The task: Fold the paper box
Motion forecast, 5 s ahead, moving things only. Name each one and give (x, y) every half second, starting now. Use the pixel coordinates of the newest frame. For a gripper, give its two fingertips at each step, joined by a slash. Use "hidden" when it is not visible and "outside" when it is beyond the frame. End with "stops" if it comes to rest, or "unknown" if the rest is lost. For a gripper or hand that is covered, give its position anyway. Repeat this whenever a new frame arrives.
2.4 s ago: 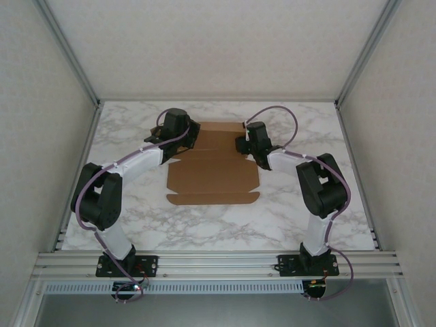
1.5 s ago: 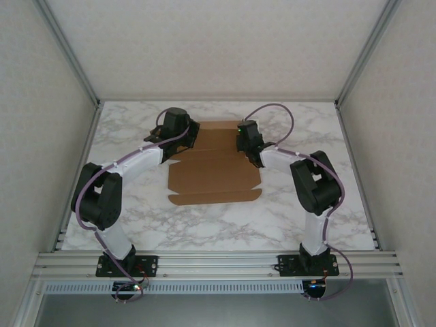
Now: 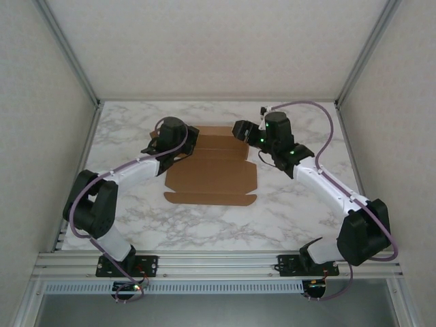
brown cardboard box: (207, 165) (207, 165) (206, 165) (206, 164) (205, 163) (205, 162) (209, 160) (220, 155) (230, 153) stops
robot's left gripper: (198, 132)/(198, 132) (205, 140)/(206, 133) (203, 142)/(204, 134) (201, 142)/(202, 134) (198, 143)/(199, 136) (197, 141)/(198, 134) (191, 139)/(193, 132) (171, 135)/(176, 128) stops
robot's right gripper: (236, 127)/(249, 132) (228, 129)/(233, 144) (224, 135)/(226, 145) (219, 129)/(220, 136) (218, 129)/(219, 136) (215, 123)/(216, 130) (216, 125)/(217, 128) (226, 121)/(226, 121) (240, 117)/(241, 125) (233, 120)/(235, 130) (235, 120)/(235, 123)

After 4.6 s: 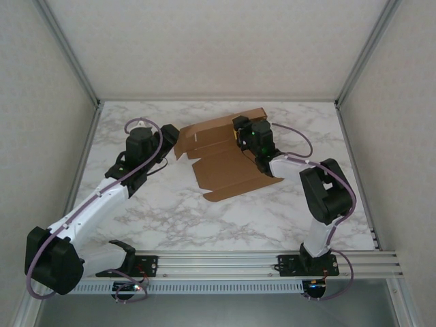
robot's left gripper: (170, 135)/(175, 128) (171, 136)/(176, 129) (172, 138)/(178, 131) (176, 141)/(182, 134) (177, 141)/(182, 134) (187, 135)/(192, 128) (194, 131)/(198, 125) (200, 127)/(202, 124) (193, 133)/(198, 128) (188, 144)/(189, 143) (186, 145)/(190, 142)
robot's right gripper: (234, 120)/(236, 128) (235, 119)/(235, 122) (238, 115)/(238, 120) (238, 116)/(238, 120) (237, 118)/(237, 120) (237, 118)/(237, 119) (236, 118)/(236, 119) (239, 120)/(239, 120) (241, 123)/(241, 123) stops

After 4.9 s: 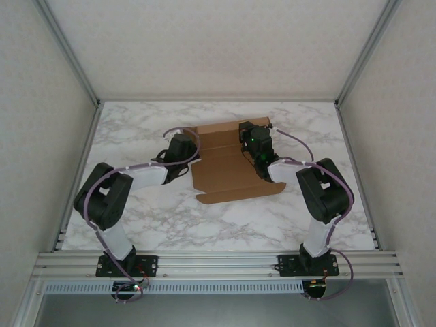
robot's left gripper: (188, 148)/(192, 147) (186, 145)/(192, 142) (187, 151)/(192, 148) (183, 152)/(188, 149) (187, 154)/(192, 150) (196, 150)/(200, 145) (201, 151)/(206, 147) (193, 149)/(198, 145) (177, 139)/(182, 137) (148, 135)/(153, 132) (174, 143)/(180, 142)

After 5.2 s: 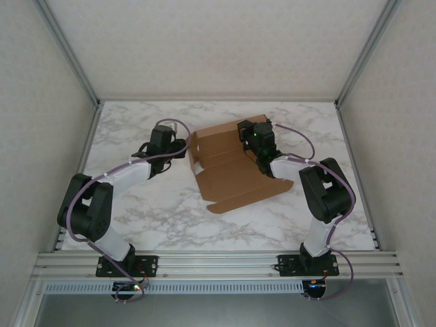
brown cardboard box: (237, 162) (237, 162) (238, 163) (238, 163) (237, 164) (236, 165) (234, 167) (231, 168) stops
robot's left gripper: (176, 144)/(183, 143) (182, 143)/(190, 142) (188, 151)/(197, 151) (190, 153)/(202, 154) (188, 152)/(201, 152) (191, 148)/(200, 148) (191, 144)/(194, 144) (191, 143)/(193, 143) (182, 149)/(194, 148) (185, 145)/(194, 145) (177, 133)/(187, 131)
robot's right gripper: (239, 124)/(239, 124) (236, 123)/(236, 123) (236, 123)/(236, 124) (236, 125)/(236, 125) (236, 126)/(236, 126) (236, 127)/(236, 127) (235, 131)/(235, 131) (236, 132)/(236, 132) (233, 133)/(234, 134) stops

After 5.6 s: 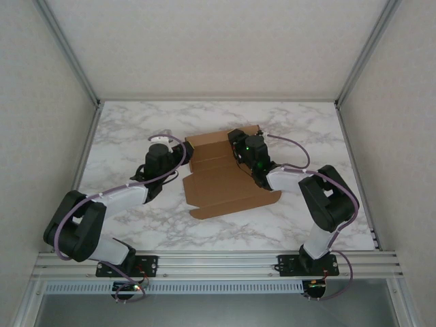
brown cardboard box: (230, 171) (226, 169) (225, 168) (223, 167) (223, 166) (223, 166) (223, 159) (225, 140) (221, 144) (217, 153) (217, 153)
robot's left gripper: (183, 146)/(189, 143) (181, 141)/(187, 138) (184, 136)/(189, 135) (185, 134)/(190, 132) (181, 127)/(191, 125) (168, 133)/(177, 130) (167, 141)/(176, 137) (156, 116)/(166, 112) (152, 114)/(162, 109) (153, 125)/(163, 120) (155, 130)/(165, 125)
robot's right gripper: (230, 133)/(232, 140) (236, 132)/(245, 142) (265, 131)/(276, 138) (260, 137)/(269, 142) (261, 112)/(267, 113) (254, 129)/(255, 129) (252, 127)/(254, 127) (255, 114)/(257, 115) (248, 147)/(252, 151) (235, 139)/(246, 143) (234, 150)/(243, 151)

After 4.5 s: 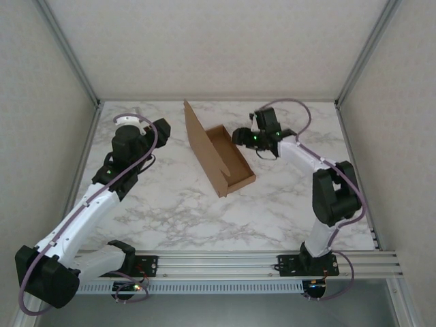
brown cardboard box: (217, 153) (217, 153) (218, 146) (219, 138) (219, 138) (219, 138) (217, 137) (215, 135) (214, 133) (215, 133) (219, 135)
robot's left gripper: (153, 125)/(163, 120) (155, 130)/(165, 125) (151, 129)/(161, 124) (147, 131)/(157, 126) (146, 137)/(156, 131) (150, 139)/(160, 133) (151, 138)/(161, 133) (150, 137)/(160, 132) stops
robot's right gripper: (235, 139)/(246, 142) (234, 150)/(243, 151) (247, 158)/(251, 161) (227, 160)/(239, 171) (242, 133)/(258, 133) (239, 128)/(253, 126) (247, 137)/(253, 136) (245, 151)/(257, 149) (247, 144)/(253, 143) (251, 147)/(252, 147) (253, 151)/(257, 149)

